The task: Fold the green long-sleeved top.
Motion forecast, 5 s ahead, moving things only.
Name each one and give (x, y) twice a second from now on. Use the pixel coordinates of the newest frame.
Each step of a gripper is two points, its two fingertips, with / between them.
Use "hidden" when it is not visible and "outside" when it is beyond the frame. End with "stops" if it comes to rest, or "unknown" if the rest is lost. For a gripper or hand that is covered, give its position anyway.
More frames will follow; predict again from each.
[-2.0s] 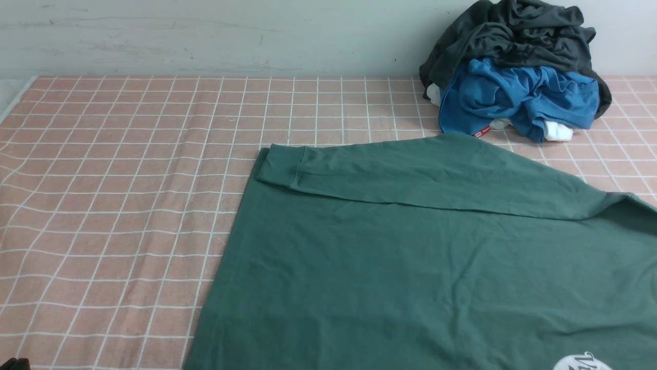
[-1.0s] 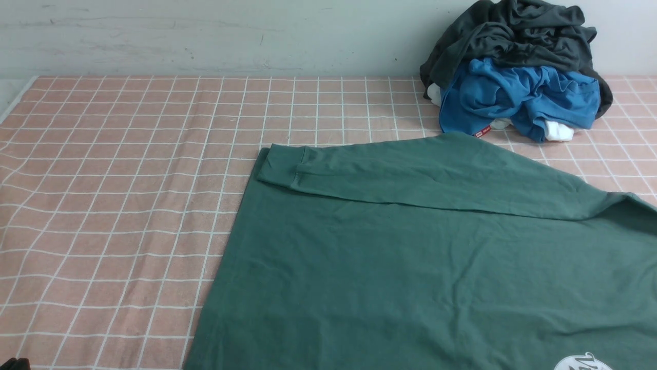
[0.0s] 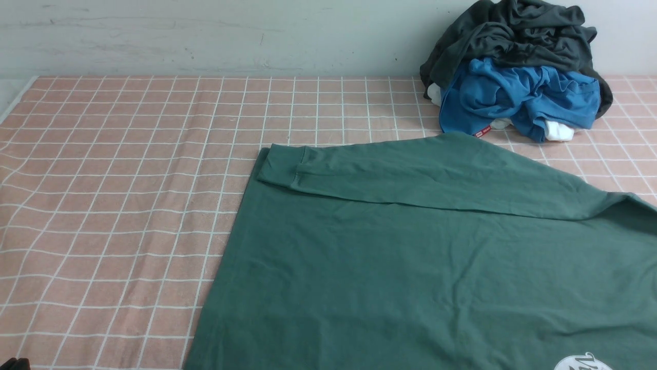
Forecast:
robot's left gripper: outside outside (41, 367)/(41, 367) (30, 323)/(30, 323) (53, 281)/(53, 281) (170, 349)/(175, 354) (224, 364)/outside outside outside (225, 369)/outside outside
robot's right gripper: outside outside outside outside outside (607, 352)/(607, 352) (599, 347)/(599, 347) (589, 328)/(589, 328) stops

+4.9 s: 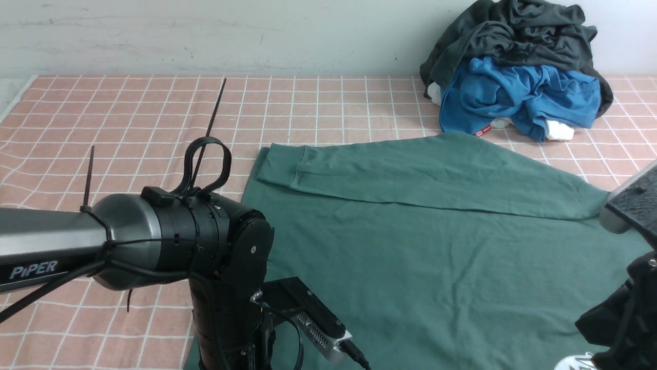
robot's left gripper: outside (266, 285)/(267, 286) (289, 222)/(290, 223) (277, 212)/(290, 226) (253, 150)/(278, 158) (265, 166)/(288, 173) (274, 174)/(276, 174) (273, 132)/(275, 133) (243, 249)/(246, 250) (207, 327)/(235, 339) outside
robot's right gripper: (589, 329)/(589, 329) (582, 313)/(582, 313) (606, 301)/(606, 301) (601, 287)/(601, 287) (566, 231)/(566, 231) (550, 239)/(550, 239) (550, 239)/(550, 239) (569, 227)/(569, 227) (599, 207)/(599, 207) (592, 278)/(592, 278) (562, 335)/(562, 335)

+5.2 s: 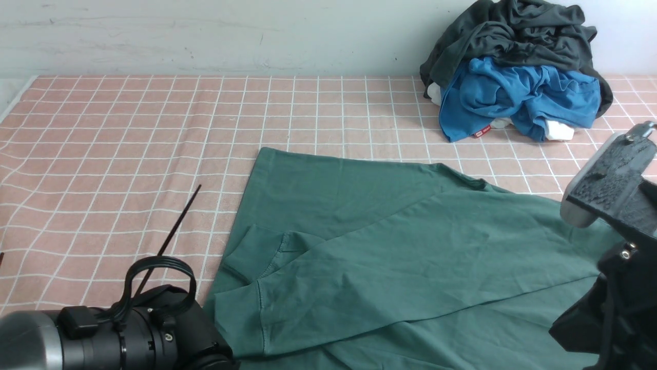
green long-sleeved top: (429, 276) (429, 276) (429, 276) (425, 279) (423, 281) (423, 281) (420, 268) (419, 237) (423, 219) stops
robot's left gripper: outside outside outside outside outside outside (184, 319)/(185, 321) (231, 132)/(232, 133) (238, 142)/(239, 143) (228, 122)/(251, 135) (258, 210)/(260, 211)
robot's right gripper: (563, 335)/(563, 335) (563, 335)/(563, 335) (565, 333)/(565, 333) outside outside outside (628, 331)/(628, 329) (595, 195)/(596, 193) (554, 186)/(556, 185) (565, 149)/(589, 141) (567, 207)/(584, 204)

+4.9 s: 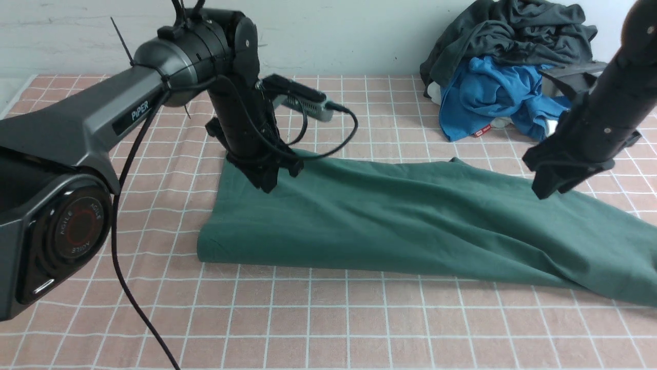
green long-sleeved top: (421, 223) (421, 224) (421, 224) (422, 225) (423, 225) (427, 225) (449, 222) (464, 210) (425, 222) (410, 227) (405, 229)
robot's left gripper: (262, 181)/(268, 184) (237, 247)/(237, 247) (237, 248)/(237, 248) (237, 248)/(237, 248) (237, 248)/(237, 248) (237, 248)/(237, 248) (217, 214)/(217, 214) (166, 116)/(166, 116) (130, 79)/(130, 79) (134, 108)/(134, 108) (134, 111)/(134, 111)
robot's right gripper: (538, 191)/(556, 186) outside outside outside outside outside outside (518, 74)/(524, 72) (317, 201)/(327, 197) (352, 196)/(382, 180) (308, 246)/(333, 226)

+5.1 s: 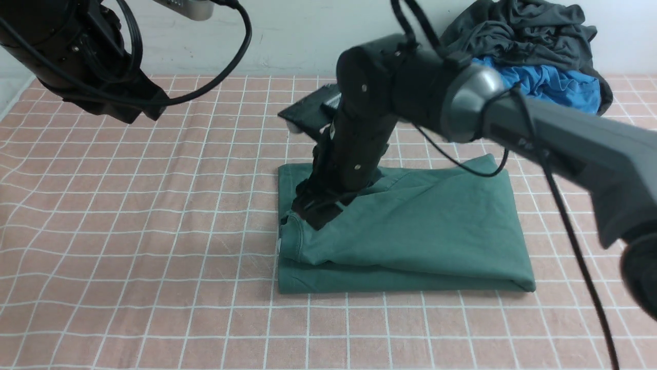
robot's left gripper: (127, 111)/(127, 111) (37, 265)/(37, 265) outside outside outside outside outside outside outside outside outside
robot's right gripper: (314, 222)/(340, 202) (424, 151)/(452, 132) (549, 138)/(563, 128) outside (638, 198)/(638, 198) outside outside outside stops

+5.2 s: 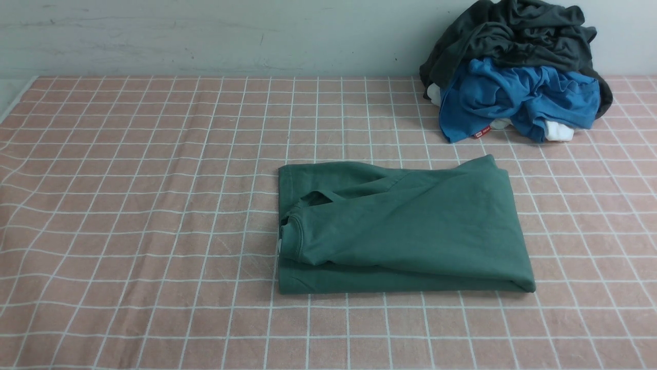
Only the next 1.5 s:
robot's left gripper: outside (8, 368)/(8, 368) stops

